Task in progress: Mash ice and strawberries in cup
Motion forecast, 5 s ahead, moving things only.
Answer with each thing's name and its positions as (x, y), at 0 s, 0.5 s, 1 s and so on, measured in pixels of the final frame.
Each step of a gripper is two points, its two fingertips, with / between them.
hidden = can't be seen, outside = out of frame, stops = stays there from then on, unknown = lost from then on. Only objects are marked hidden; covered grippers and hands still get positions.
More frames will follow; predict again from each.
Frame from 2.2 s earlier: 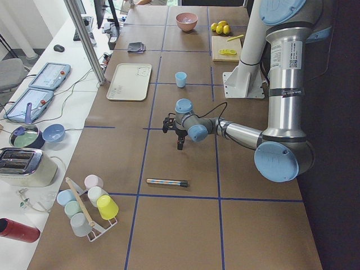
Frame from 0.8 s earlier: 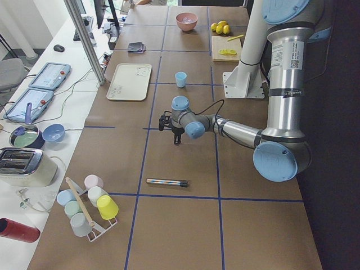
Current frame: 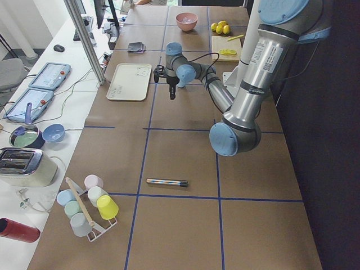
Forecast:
robot's left gripper: (172, 100)/(172, 97) (176, 79)/(176, 75) (179, 73)/(178, 70) (180, 75)/(179, 71) (180, 81)/(180, 72) (161, 107)/(165, 97) (142, 152)/(149, 136) (151, 178)/(156, 160) (153, 184)/(157, 168) (155, 187)/(159, 171) (154, 187)/(158, 172)

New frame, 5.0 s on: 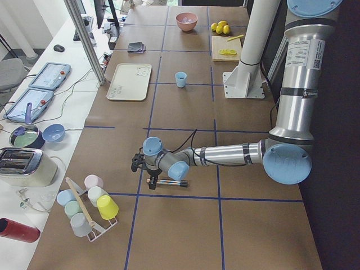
steel muddler with black tip: (167, 182) (166, 180) (165, 178) (155, 158) (141, 134) hidden hidden hidden hidden (181, 54) (178, 61)
robot's left gripper: (155, 187)/(158, 173) (156, 188)/(159, 175) (157, 184)/(158, 179) (144, 159)/(147, 154) (129, 119)/(133, 115) (139, 94)/(144, 92) (157, 73)/(161, 73) (169, 61)/(173, 60) (179, 47)/(183, 46) (176, 47)/(180, 46) (173, 53)/(177, 52)

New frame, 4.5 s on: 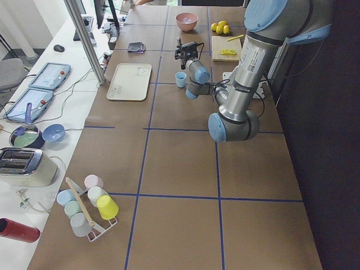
steel muddler with black tip: (181, 53) (178, 61) (178, 64) (179, 66) (179, 67) (179, 67) (177, 66) (175, 65) (173, 71) (172, 89) (169, 115)
robot's left gripper: (177, 47)/(181, 46) (173, 53)/(177, 52) (175, 56)/(179, 55) (177, 57)/(181, 56) (176, 60)/(180, 58) (176, 58)/(179, 57) (172, 48)/(176, 46) (168, 54)/(172, 52) (166, 64)/(169, 63) (159, 86)/(163, 85) (147, 109)/(151, 107)

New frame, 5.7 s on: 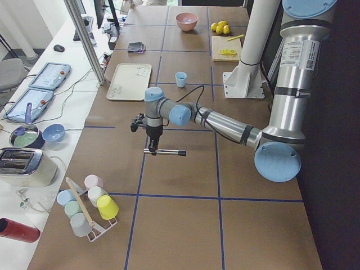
steel muddler with black tip: (165, 152) (165, 168) (168, 174) (170, 178) (170, 178) (170, 178) (170, 178) hidden hidden hidden hidden
robot's left gripper: (154, 154)/(155, 150) (155, 176)/(156, 172) (159, 180)/(160, 175) (159, 180)/(162, 172) (152, 185)/(157, 169) (156, 191)/(160, 172) (161, 201)/(167, 180) (164, 204)/(169, 184) (166, 205)/(171, 185) stops

